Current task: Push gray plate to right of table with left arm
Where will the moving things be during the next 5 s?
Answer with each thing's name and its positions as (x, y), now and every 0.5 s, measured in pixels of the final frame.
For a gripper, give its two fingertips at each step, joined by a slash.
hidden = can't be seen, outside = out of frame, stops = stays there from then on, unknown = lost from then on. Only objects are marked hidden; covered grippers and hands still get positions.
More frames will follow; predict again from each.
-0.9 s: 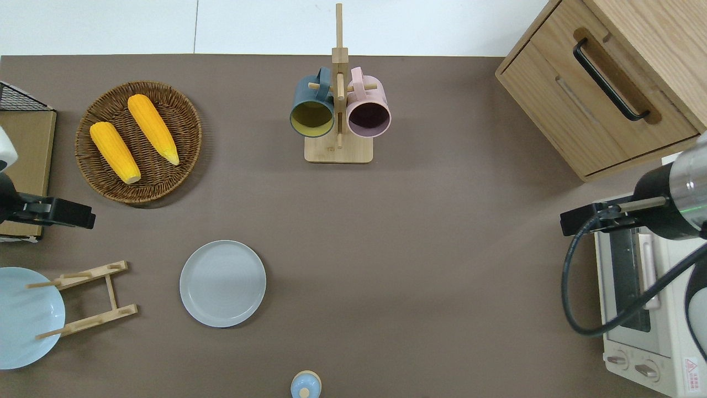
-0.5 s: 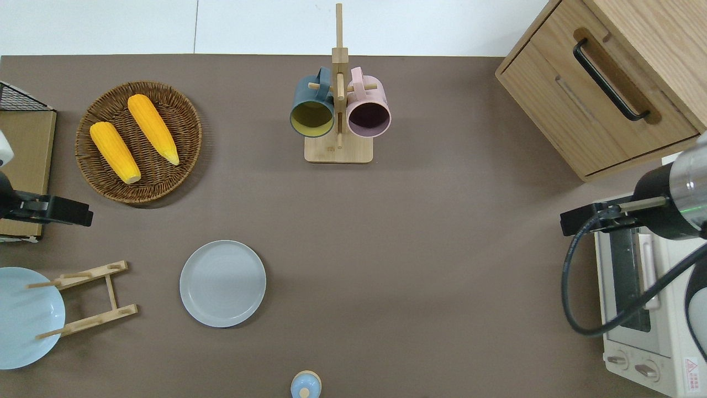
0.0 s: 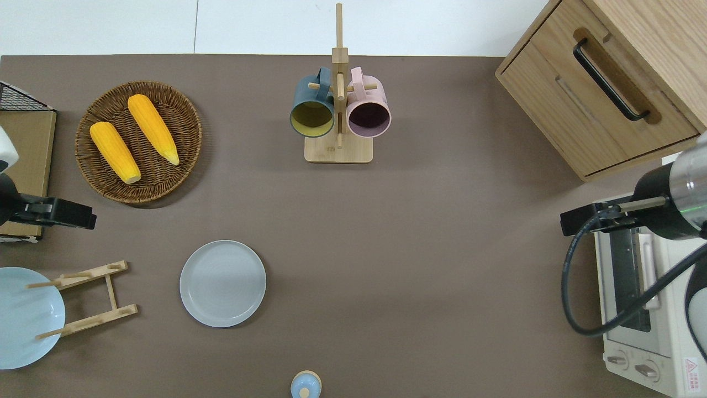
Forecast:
gray plate: (223, 283) (223, 283) (223, 283) (223, 283) (223, 283) (223, 283) (226, 282) (233, 279) (282, 275) (333, 272) (373, 271)
robot's left gripper: (91, 222)/(32, 218) (110, 230)/(56, 227) (139, 250)/(90, 248) (169, 262)/(125, 263) (185, 277)/(144, 278) (199, 280)/(163, 280) (183, 278)/(179, 278) (194, 278)/(192, 278) (240, 277)/(239, 277) (297, 275)/(296, 275) (345, 277)/(344, 277)

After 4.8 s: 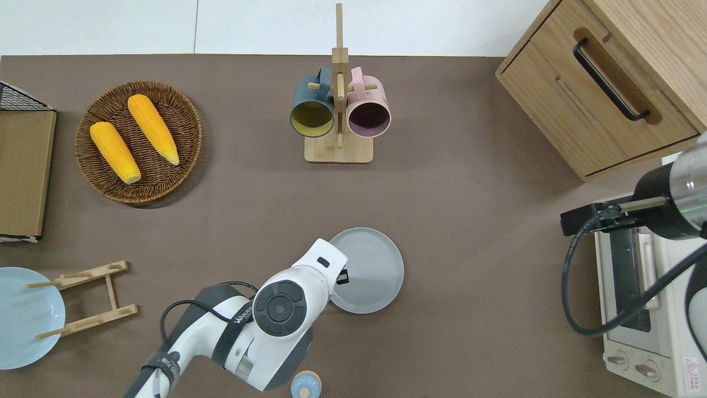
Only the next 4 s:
gray plate: (362, 271) (390, 270) (417, 270) (439, 270) stops
robot's left gripper: (325, 276)/(323, 276) (370, 277)/(368, 277) (396, 278)/(395, 278) (406, 275)/(391, 278) (391, 264)/(357, 271) (327, 242)/(286, 248) (239, 232)/(192, 237) (161, 223)/(105, 223) (113, 216)/(53, 212)

